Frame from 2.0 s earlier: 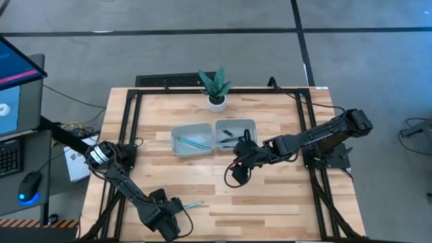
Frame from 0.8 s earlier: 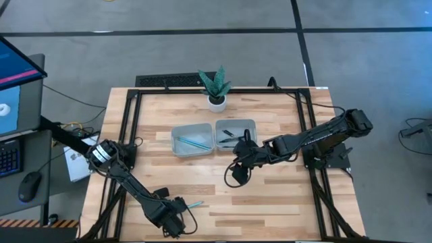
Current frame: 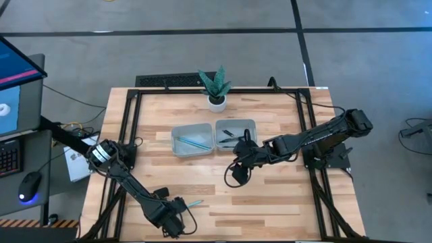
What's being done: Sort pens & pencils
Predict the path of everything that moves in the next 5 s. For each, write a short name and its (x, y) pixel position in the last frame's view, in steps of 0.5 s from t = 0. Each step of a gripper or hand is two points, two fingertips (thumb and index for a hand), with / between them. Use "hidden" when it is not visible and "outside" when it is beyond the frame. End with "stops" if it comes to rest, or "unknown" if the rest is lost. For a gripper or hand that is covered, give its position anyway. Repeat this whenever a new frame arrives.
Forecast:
teal pencil: (185, 207) (184, 187) (183, 167) (189, 155) (194, 137) (195, 130) (196, 133) (195, 140) (195, 141) stops
robot's left gripper: (170, 211)/(170, 211) (171, 202)/(171, 203) (165, 174)/(166, 174) (169, 140)/(169, 140) (179, 127)/(178, 127) (179, 129)/(179, 130) (179, 133)/(179, 133) (180, 137)/(179, 138) (180, 138)/(179, 139) (180, 145)/(179, 146) (180, 141)/(180, 142)
robot's right gripper: (230, 169)/(234, 161) (230, 169)/(234, 161) (230, 170)/(234, 162) (234, 170)/(238, 162) (232, 165)/(237, 157) (231, 156)/(236, 149) stops

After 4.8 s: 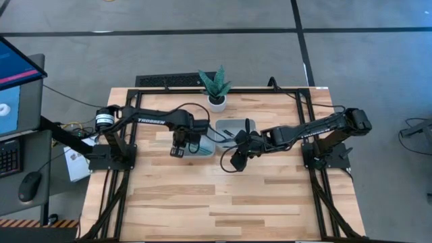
robot's left gripper: (181, 143)/(180, 144) (180, 142)/(180, 145) (186, 126)/(185, 131) (178, 87)/(180, 92) (164, 74)/(167, 79) (148, 66)/(152, 71) (130, 79)/(134, 83) (131, 90)/(135, 94) (143, 99)/(147, 101) (153, 105)/(156, 107) (154, 106)/(157, 109)
robot's right gripper: (232, 157)/(237, 151) (232, 157)/(237, 151) (227, 153)/(231, 146) (219, 122)/(223, 113) (226, 93)/(231, 83) (257, 80)/(262, 69) (276, 91)/(281, 81) (281, 101)/(285, 91) (281, 112)/(285, 102) (282, 117)/(285, 108) (276, 119)/(279, 111)

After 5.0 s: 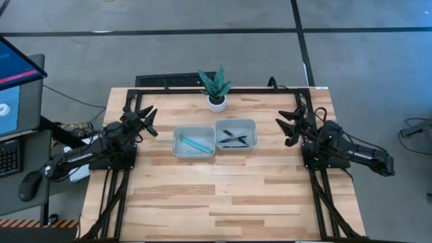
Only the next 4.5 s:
human hand: outside outside outside outside outside outside outside outside (5, 207)/(10, 197) (16, 189)/(26, 178)

